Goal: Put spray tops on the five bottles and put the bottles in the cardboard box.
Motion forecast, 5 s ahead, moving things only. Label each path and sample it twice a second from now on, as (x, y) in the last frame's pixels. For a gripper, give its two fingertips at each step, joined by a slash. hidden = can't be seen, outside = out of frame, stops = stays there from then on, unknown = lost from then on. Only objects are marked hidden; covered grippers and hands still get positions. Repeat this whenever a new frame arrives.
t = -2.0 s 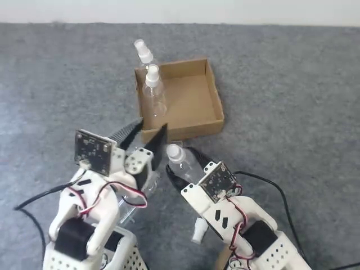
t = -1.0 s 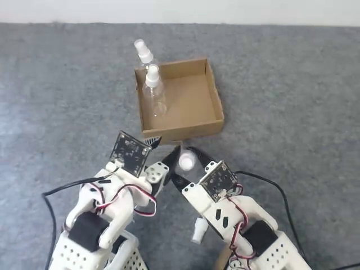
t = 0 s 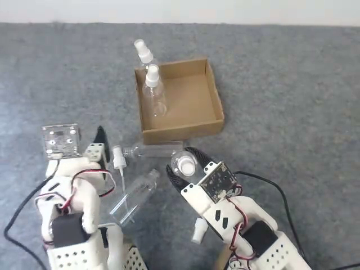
clear bottle with white spray top: (184, 164) (186, 163) (186, 154) (163, 127) (155, 114) (153, 105) (154, 108) (158, 110) stops
left gripper: (76, 129)/(101, 126) (68, 136)/(92, 132) stops
right gripper: (167, 165)/(184, 147) (168, 164)/(186, 146) (166, 153)/(185, 135) (144, 128)/(164, 110) (139, 115)/(159, 100) (139, 105)/(160, 94) (139, 111)/(162, 100) (143, 113)/(168, 103) (143, 117)/(171, 105) (145, 120)/(174, 107) (154, 127)/(182, 113)

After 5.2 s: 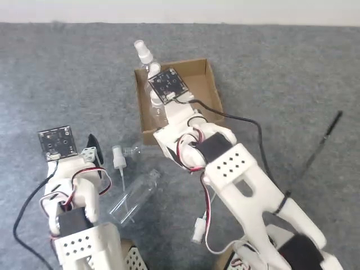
clear bottle without top: (153, 150) hidden hidden hidden hidden hidden hidden hidden hidden (182, 150) (210, 145)
left gripper: (67, 138)/(91, 134) (48, 146)/(70, 139) (28, 155)/(50, 143) (9, 163)/(29, 148) stops
right gripper: (159, 130)/(187, 117) (152, 142)/(172, 124) (144, 153)/(157, 130) (137, 164)/(142, 137) (137, 165)/(140, 139) (139, 164)/(141, 139) (141, 162)/(142, 140) (142, 160)/(142, 142) (148, 159)/(146, 143) (168, 159)/(166, 142) (201, 155)/(203, 137)

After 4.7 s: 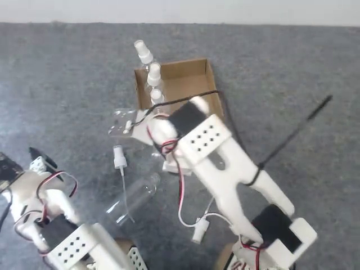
clear bottle without top: (182, 150) (228, 141) (261, 142) hidden hidden hidden (246, 151) hidden hidden (278, 146) (285, 147)
left gripper: (9, 163)/(29, 148) (9, 163)/(29, 148) (9, 163)/(29, 148) (10, 162)/(30, 147) (11, 161)/(32, 146) (12, 160)/(33, 146) (12, 160)/(33, 146) (23, 158)/(45, 145) (52, 151)/(75, 145) (80, 144)/(104, 144) (117, 153)/(137, 162)
right gripper: (176, 159)/(174, 141) (217, 152)/(223, 134) (244, 154)/(253, 138) (239, 159)/(247, 143) (233, 163)/(240, 147) (230, 166)/(237, 151) (232, 162)/(241, 147) (240, 153)/(253, 141) (251, 151)/(266, 144) (262, 148)/(280, 147) (274, 146)/(292, 150)

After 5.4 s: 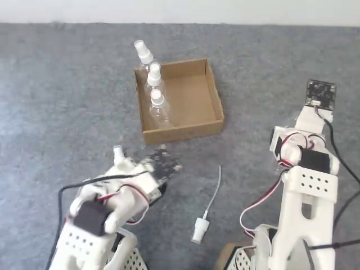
clear bottle without top: (295, 148) (299, 148) (301, 147) (305, 144) stops
clear bottle without top: hidden hidden hidden (133, 199) (133, 199) (133, 199) (133, 197) (132, 194) (131, 191) stops
white spray top with tube: (205, 217) (205, 217) (205, 217) (205, 217) (204, 217) (196, 211) (179, 196) (164, 179) (149, 163) (146, 153) (146, 148)
left gripper: (150, 168)/(165, 186) (170, 178)/(186, 196) (187, 182)/(203, 199) (199, 179)/(214, 195) (205, 178)/(217, 191) (207, 181)/(213, 188) (197, 174)/(200, 176) (170, 154)/(173, 156) (142, 134)/(145, 136) (103, 136)/(117, 136) (93, 146)/(116, 146)
right gripper: (283, 145)/(301, 152) (289, 144)/(306, 152) (292, 143)/(309, 152) (296, 141)/(312, 151) stops

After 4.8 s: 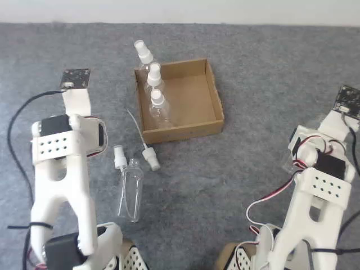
left gripper: (77, 141)/(99, 139) (116, 154)/(140, 157) (136, 159)/(161, 163) (138, 156)/(163, 161) (136, 151)/(146, 153) (139, 149)/(143, 150) (139, 145)/(143, 146) (124, 151)/(130, 151) (108, 146)/(122, 143) (104, 138)/(123, 133) (118, 126)/(132, 120)

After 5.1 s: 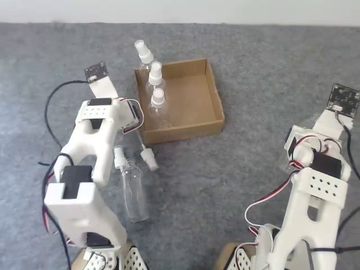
white spray top with tube: (144, 148) (140, 150) (134, 150) (108, 150) (87, 163) (83, 168) stops
white spray top with tube: (121, 171) (121, 171) (121, 171) (110, 176) (87, 189) (75, 195) stops
left gripper: (120, 123)/(134, 118) (126, 122)/(129, 120) (104, 125)/(107, 123) (69, 134)/(72, 132) (45, 150)/(54, 147) (37, 142)/(72, 131) (35, 142)/(81, 133) (26, 165)/(49, 166) (24, 172)/(49, 169) (34, 178)/(59, 176) (45, 185)/(70, 182)

